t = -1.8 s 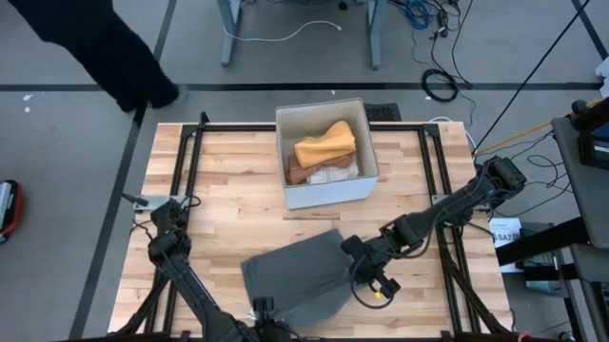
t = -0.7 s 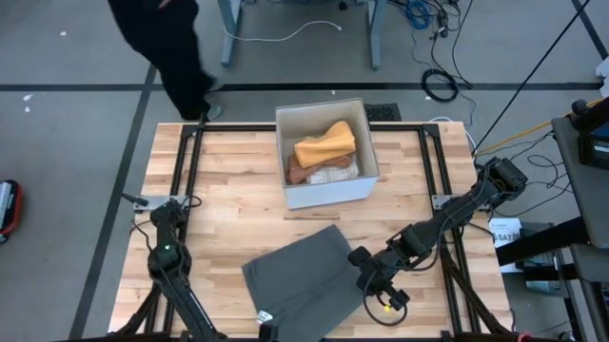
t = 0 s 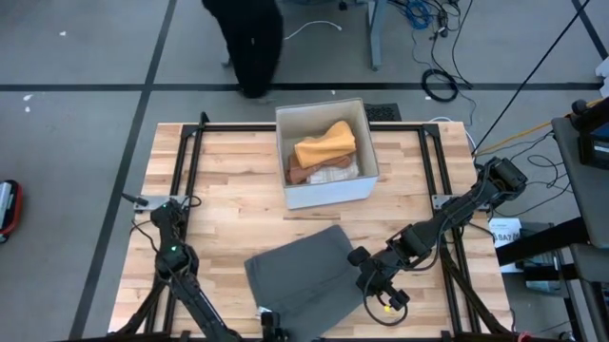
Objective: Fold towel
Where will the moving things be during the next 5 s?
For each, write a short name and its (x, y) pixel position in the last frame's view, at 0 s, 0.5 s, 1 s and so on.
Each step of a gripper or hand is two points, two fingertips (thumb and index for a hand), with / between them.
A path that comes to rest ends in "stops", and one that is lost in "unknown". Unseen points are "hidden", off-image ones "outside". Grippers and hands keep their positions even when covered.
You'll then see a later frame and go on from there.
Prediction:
dark gray towel: (304, 282) (304, 282) (301, 284) (293, 277) (287, 274) (285, 273) (287, 271) (289, 271) (292, 270) stops
robot's left gripper: (289, 336)/outside outside (280, 333)/(280, 334) (260, 307)/(260, 307) (246, 296)/(248, 299) (248, 293)/(252, 300) (251, 299)/(254, 308) (264, 285)/(267, 293) (257, 277)/(260, 285) (264, 277)/(266, 285) (282, 289)/(284, 298)
robot's right gripper: (364, 296)/(364, 296) (364, 296)/(364, 296) (361, 292)/(361, 292) (342, 262)/(342, 262) (331, 236)/(327, 227) (329, 258)/(323, 247) (326, 262)/(321, 253) (342, 257)/(338, 247) (345, 253)/(340, 243) (343, 278)/(336, 267) (336, 290)/(330, 279)

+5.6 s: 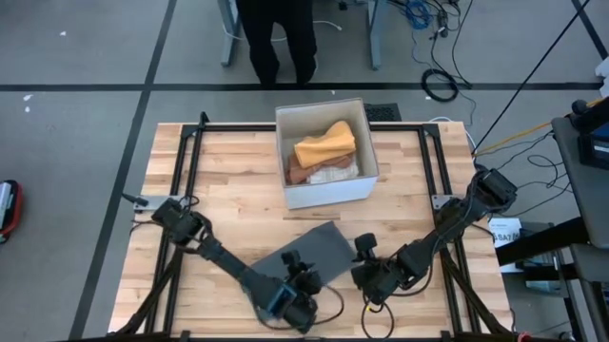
robot's left gripper: (313, 264)/(315, 272) (316, 264)/(318, 272) (316, 264)/(318, 272) (316, 265)/(318, 273) (318, 265)/(321, 274) (319, 270)/(322, 279) (298, 274)/(300, 283) (284, 274)/(286, 282) (287, 274)/(289, 282) stops
robot's right gripper: (355, 272)/(352, 261) (356, 269)/(353, 259) (357, 261)/(356, 260) (355, 261)/(355, 261) (335, 284)/(335, 284) (325, 286)/(325, 286) (325, 286)/(325, 286) (321, 290)/(321, 290) (312, 294)/(312, 294) (306, 294)/(305, 291) (317, 304)/(310, 291)

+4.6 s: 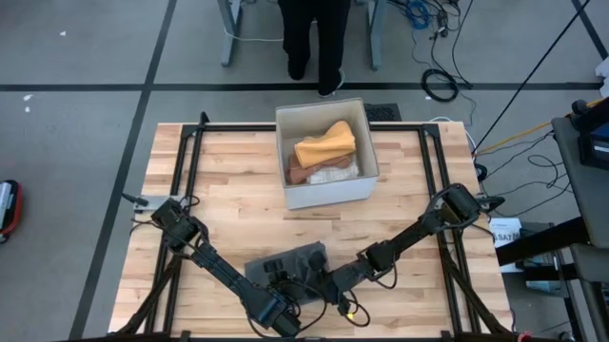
hand on the right: outside outside outside outside outside outside outside (357, 44)/(364, 45) (399, 35)/(404, 37) (403, 64)/(412, 70) (470, 76)/(476, 80)
robot's left gripper: (289, 275)/(291, 283) (289, 275)/(291, 283) (290, 275)/(292, 284) (289, 276)/(291, 285) (289, 276)/(291, 284) (289, 277)/(291, 285) (290, 280)/(292, 288) (288, 282)/(290, 291) (290, 284)/(292, 292) (290, 285)/(292, 294) (286, 293)/(287, 302)
robot's right gripper: (306, 295)/(305, 292) (321, 295)/(316, 283) (329, 259)/(328, 250) (312, 269)/(310, 262) (305, 275)/(303, 269) (307, 287)/(305, 280) (305, 293)/(303, 286) (305, 295)/(302, 288) (296, 265)/(294, 259) (293, 262)/(292, 255) (301, 265)/(299, 258)

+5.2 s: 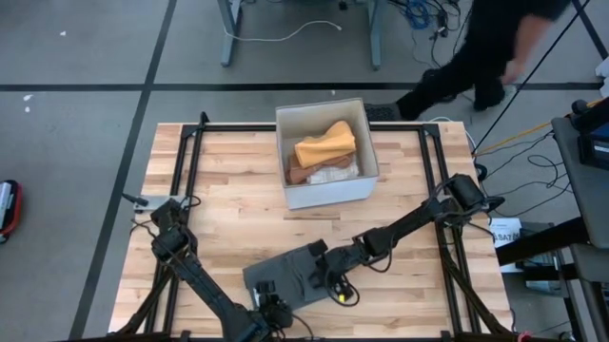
dark gray towel: (286, 279) (288, 276) (289, 258) (292, 255) stops
robot's left gripper: (282, 299)/(283, 308) (280, 313)/(280, 323) (289, 317)/(289, 327) (286, 314)/(287, 323) (295, 310)/(295, 319) (321, 304)/(318, 312) (326, 294)/(322, 302) (324, 285)/(319, 292) (326, 265)/(321, 273) (333, 254)/(328, 262) (332, 225)/(330, 235)
robot's right gripper: (312, 285)/(308, 278) (311, 286)/(308, 280) (314, 266)/(311, 259) (315, 266)/(313, 259) (321, 289)/(317, 281) (325, 297)/(320, 286) (331, 303)/(325, 293) (331, 303)/(326, 292) (330, 295)/(326, 283) stops

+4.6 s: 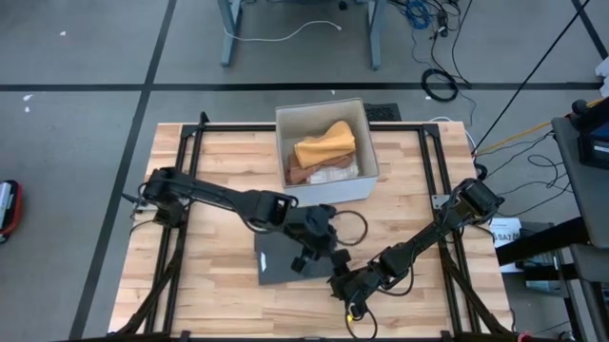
robot's left gripper: (336, 248)/(332, 258) (330, 220)/(329, 231) (302, 217)/(301, 228) (282, 246)/(281, 256) (267, 266)/(266, 275) (260, 279)/(258, 288) (253, 293)/(249, 303) (261, 281)/(258, 291) stops
robot's right gripper: (331, 294)/(327, 283) (329, 292)/(325, 280) (330, 291)/(325, 279) (321, 294)/(317, 281) (303, 295)/(300, 282) (299, 292)/(295, 280) (299, 293)/(295, 282) (295, 285)/(291, 274) (292, 280)/(289, 268) stops

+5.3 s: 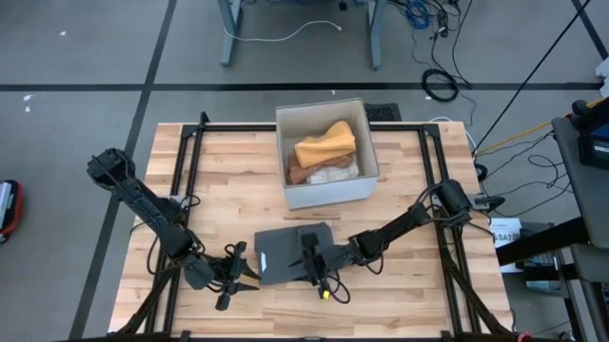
dark gray towel: (295, 254) (295, 254) (295, 254) (295, 254) (297, 253) (301, 251) (300, 253) (299, 257) (297, 259) (297, 261) (301, 265)
robot's left gripper: (261, 281)/(258, 291) (262, 280)/(260, 289) (268, 270)/(266, 280) (258, 271)/(257, 280) (261, 279)/(260, 288) (271, 278)/(270, 283) (278, 286)/(278, 286) (278, 287)/(278, 287) (275, 293)/(275, 293) (275, 296)/(275, 296) (285, 298)/(285, 298)
robot's right gripper: (292, 278)/(289, 266) (299, 283)/(296, 272) (301, 285)/(299, 274) (307, 278)/(305, 267) (305, 288)/(302, 276) (297, 288)/(294, 276) (281, 287)/(278, 276) (279, 280)/(278, 276) (294, 285)/(292, 276) (309, 260)/(310, 254) (310, 267)/(310, 265)

